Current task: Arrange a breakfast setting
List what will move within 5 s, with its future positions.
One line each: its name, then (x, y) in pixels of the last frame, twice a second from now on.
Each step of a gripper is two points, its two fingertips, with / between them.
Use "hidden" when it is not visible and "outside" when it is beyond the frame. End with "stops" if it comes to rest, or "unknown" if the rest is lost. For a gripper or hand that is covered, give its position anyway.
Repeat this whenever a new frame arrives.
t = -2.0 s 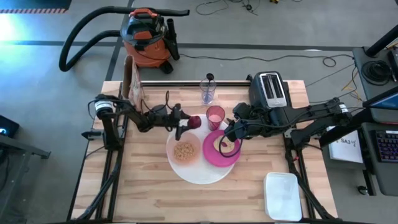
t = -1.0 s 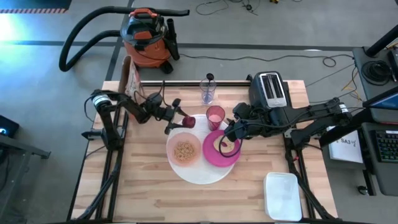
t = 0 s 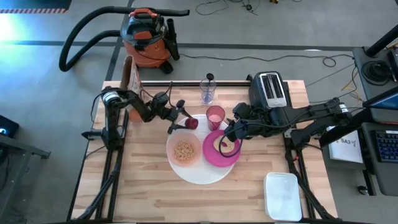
dark red apple: (192, 124) (195, 125) (200, 125) stops
cereal box: (132, 87) (132, 87) (130, 87) (126, 88) (123, 88) (124, 88) (129, 88) stops
robot's left gripper: (194, 120)/(190, 128) (193, 118)/(189, 129) (191, 111)/(188, 123) (187, 100)/(186, 114) (176, 97)/(173, 111) (177, 106)/(171, 120) (178, 109)/(170, 124) (177, 107)/(167, 123) (177, 106)/(166, 119) (178, 109)/(166, 123) (179, 108)/(168, 122)
robot's right gripper: (227, 119)/(234, 112) (227, 119)/(234, 112) (227, 119)/(234, 112) (227, 119)/(234, 112) (227, 119)/(234, 112) (223, 119)/(230, 111) (220, 117)/(227, 111) (219, 95)/(224, 89) (227, 76)/(234, 73) (223, 78)/(229, 74) (216, 79)/(219, 73)

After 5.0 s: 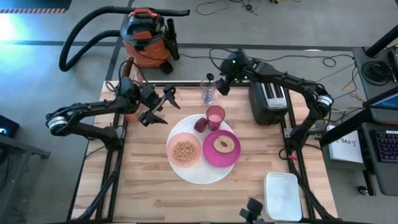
spoon with teal handle: (209, 86) (209, 86) (209, 86) (209, 86) (209, 87) (208, 86) (207, 79) (206, 73) (204, 68) (201, 65) (200, 64)
robot's left gripper: (179, 108)/(168, 122) (179, 108)/(168, 122) (180, 108)/(168, 122) (179, 108)/(169, 122) (180, 108)/(169, 122) (180, 108)/(169, 122) (188, 91)/(186, 106) (187, 76)/(191, 86) (189, 66)/(195, 74) (197, 60)/(204, 67) (201, 57)/(205, 62)
robot's right gripper: (216, 79)/(219, 73) (211, 76)/(214, 70) (211, 76)/(214, 69) (210, 77)/(212, 70) (211, 74)/(211, 74) (212, 73)/(212, 73) (215, 65)/(215, 65) (213, 60)/(213, 60) (214, 54)/(214, 54) (213, 50)/(213, 50) (211, 50)/(211, 50)

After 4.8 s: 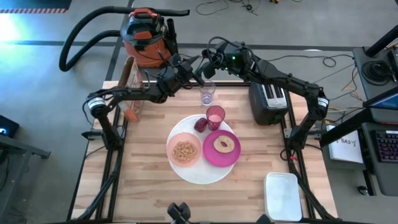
spoon with teal handle: (200, 65) (200, 64) (201, 65) (201, 65) (202, 63) (202, 63) (201, 62) (201, 63) (198, 69) (188, 88) (178, 107)
robot's left gripper: (199, 56)/(205, 62) (203, 59)/(205, 61) (205, 62)/(205, 62) (205, 63)/(206, 63) (202, 60)/(204, 62) (201, 60)/(203, 61) (202, 61)/(202, 61) (203, 63)/(203, 63) (201, 73)/(201, 73) (185, 93)/(185, 93) (175, 110)/(175, 110)
robot's right gripper: (211, 51)/(211, 51) (211, 50)/(211, 50) (210, 52)/(210, 52) (212, 51)/(212, 51) (213, 51)/(213, 51) (212, 51)/(212, 51) (213, 51)/(213, 51) (215, 58)/(218, 56) (227, 70)/(232, 66) (236, 77)/(240, 73) (231, 93)/(233, 89)

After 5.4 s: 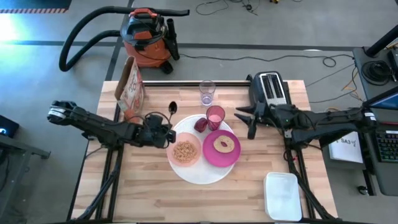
spoon with teal handle: (170, 122) (166, 133) (162, 145) stops
robot's left gripper: (172, 124)/(172, 124) (165, 137)/(165, 137) (161, 151)/(161, 151) (163, 150)/(164, 150) (163, 149)/(165, 149) (150, 139)/(154, 140) (164, 138)/(166, 141) (165, 127)/(166, 130) (156, 121)/(157, 124) stops
robot's right gripper: (235, 111)/(237, 106) (242, 120)/(243, 116) (247, 121)/(248, 118) stops

